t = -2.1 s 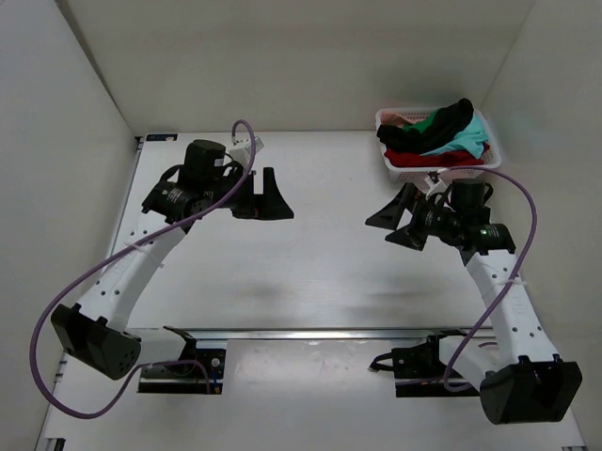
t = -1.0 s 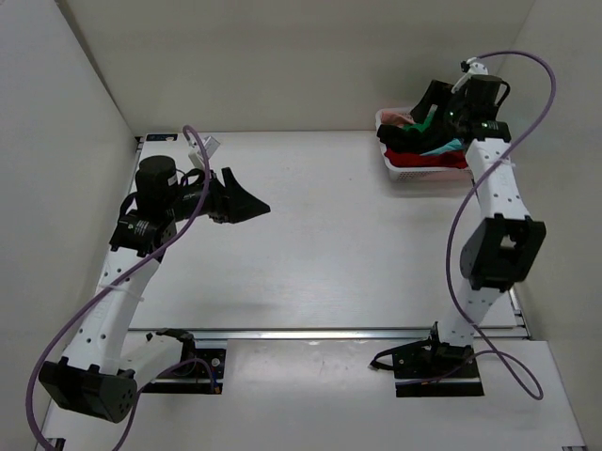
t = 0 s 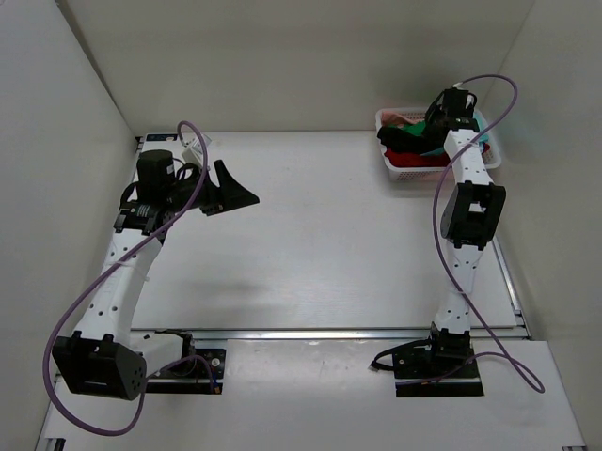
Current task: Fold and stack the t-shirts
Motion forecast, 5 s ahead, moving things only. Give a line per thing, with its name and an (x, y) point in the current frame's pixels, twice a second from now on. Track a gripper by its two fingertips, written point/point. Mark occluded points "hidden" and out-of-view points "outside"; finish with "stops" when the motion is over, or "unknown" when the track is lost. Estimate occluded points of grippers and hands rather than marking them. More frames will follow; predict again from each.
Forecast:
black t-shirt: (426, 133) (427, 130) (428, 130) (421, 133) (428, 111) (380, 147) (302, 220) (299, 230) (299, 230) (299, 230) (295, 227)
robot's left gripper: (243, 203)/(258, 199) (244, 204)/(258, 200) (244, 203)/(258, 199) (243, 203)/(256, 199) (242, 202)/(254, 199) (242, 200)/(250, 198) (223, 181)/(228, 178) (246, 234)/(254, 228) (251, 268)/(266, 258) (266, 260)/(275, 254) (241, 226)/(241, 226)
robot's right gripper: (425, 135)/(425, 135) (437, 101)/(438, 101) (439, 93)/(445, 96) (396, 134)/(407, 140) (427, 97)/(427, 97) outside (298, 131)/(321, 130) (353, 194)/(368, 192) (343, 250)/(358, 247) (351, 271)/(354, 271) (366, 206)/(366, 206)

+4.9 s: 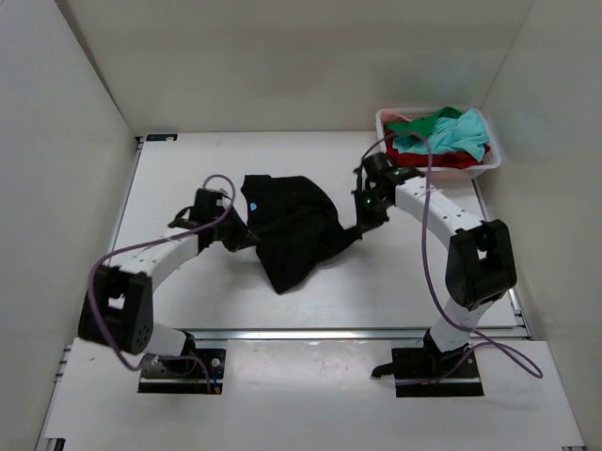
black t-shirt: (293, 227) (304, 224) (321, 217) (312, 202) (305, 189) (324, 164) (310, 198) (266, 239) (266, 239) (265, 239) (268, 190)
robot's left gripper: (259, 241)/(259, 241) (219, 213)/(219, 213) (207, 217)/(207, 217) (186, 202)/(186, 202) (184, 203)/(184, 203) (160, 168)/(160, 168) (182, 202)/(182, 202) (192, 215)/(192, 215) (201, 224)/(201, 224) (203, 230)/(203, 230) (171, 123)/(171, 123)
robot's right gripper: (359, 231)/(359, 231) (402, 177)/(402, 177) (458, 177)/(458, 177) (452, 151)/(452, 151) (440, 124)/(440, 124) (485, 93)/(485, 93) (422, 113)/(440, 117) (358, 222)/(370, 220) (298, 284)/(309, 275) (303, 295)/(304, 294) (340, 150)/(340, 150)

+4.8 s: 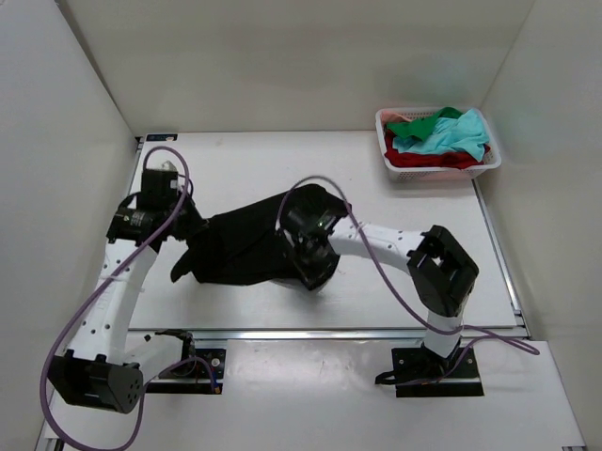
black t-shirt: (262, 239) (274, 157) (282, 191) (271, 177) (274, 173) (288, 208) (296, 237) stops
robot's left gripper: (205, 224)/(205, 224) (152, 104)/(152, 104) (157, 112)/(157, 112) (178, 114)/(178, 114) (174, 121)/(174, 121) (222, 266)/(223, 250) (245, 296)/(246, 285) (205, 285)/(215, 274) (204, 309)/(218, 300) (217, 313)/(232, 306) (227, 306)/(227, 306)
robot's right gripper: (309, 282)/(309, 282) (399, 119)/(399, 119) (413, 112)/(413, 112) (377, 119)/(377, 119) (398, 91)/(398, 91) (372, 268)/(385, 269) (378, 278)/(392, 279) (380, 286)/(393, 285) (392, 275)/(407, 276) (396, 275)/(411, 276) (397, 288)/(413, 290)

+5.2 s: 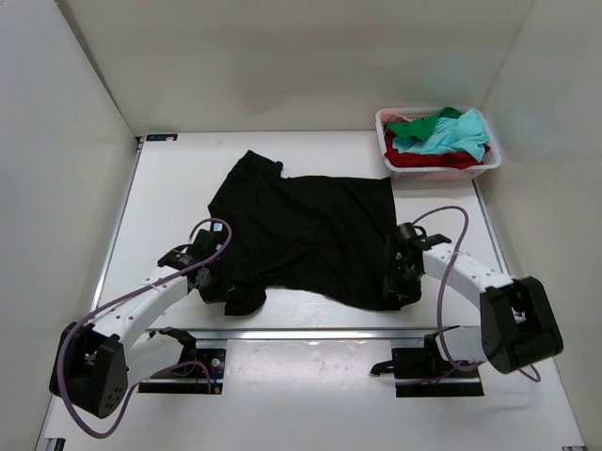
black t-shirt: (297, 236) (299, 235) (285, 171) (278, 173) (269, 184) (264, 166) (275, 159) (286, 222) (288, 228) (289, 220) (290, 218)
robot's left gripper: (229, 298)/(229, 298) (217, 271)/(217, 271) (167, 103)/(167, 103) (176, 176)/(176, 176) (173, 120)/(173, 120) (168, 92)/(168, 92) (195, 189)/(195, 189) (218, 275)/(218, 275) (217, 280)/(217, 280) (210, 256)/(210, 256) (205, 243)/(211, 234)
robot's right gripper: (388, 301)/(398, 303) (389, 289)/(389, 289) (381, 135)/(381, 135) (383, 179)/(383, 179) (391, 97)/(391, 97) (376, 102)/(376, 102) (389, 150)/(389, 150) (385, 262)/(385, 262) (388, 258)/(388, 258) (386, 235)/(386, 235) (385, 217)/(386, 218)

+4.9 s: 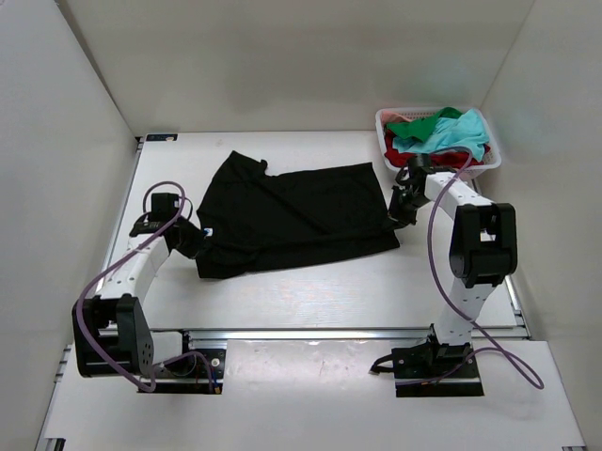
black t-shirt: (289, 219) (292, 216) (293, 215) (301, 224) (304, 254) (304, 254) (304, 254) (304, 254) (304, 253) (306, 251) (310, 260)
robot's left gripper: (210, 246)/(210, 246) (201, 229)/(210, 216) (226, 258)/(235, 249) (222, 269)/(231, 261) (224, 270)/(227, 268) (224, 191)/(237, 182) (232, 186)/(247, 179) (251, 194)/(251, 194) (246, 199)/(246, 199) (237, 189)/(237, 189) (228, 227)/(228, 227)
robot's right gripper: (384, 229)/(384, 229) (382, 198)/(397, 203) (372, 224)/(376, 225) (366, 252)/(371, 252) (372, 286)/(383, 287) (380, 224)/(400, 230) (384, 214)/(403, 220) (386, 202)/(405, 209) (395, 205)/(395, 205) (399, 199)/(399, 199) (400, 225)/(400, 225)

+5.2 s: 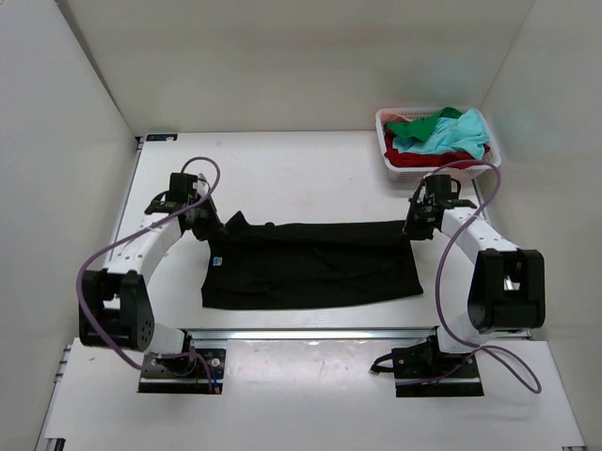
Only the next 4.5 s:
black t-shirt: (311, 264) (311, 268) (310, 270) (310, 265) (310, 238) (295, 237) stops
robot's left gripper: (226, 233)/(226, 233) (223, 255)/(223, 255) (213, 250)/(225, 244) (234, 269)/(244, 264) (275, 182)/(280, 179) (297, 176)/(299, 174) (286, 155)/(289, 152) (275, 185)/(283, 180) (252, 306)/(265, 301) (266, 311)/(273, 308)
robot's right gripper: (402, 235)/(402, 235) (406, 251)/(406, 251) (401, 224)/(415, 227) (374, 237)/(385, 238) (343, 274)/(355, 274) (290, 292)/(302, 292) (298, 291)/(313, 290) (343, 269)/(359, 271) (335, 302)/(352, 301) (329, 308)/(335, 308)

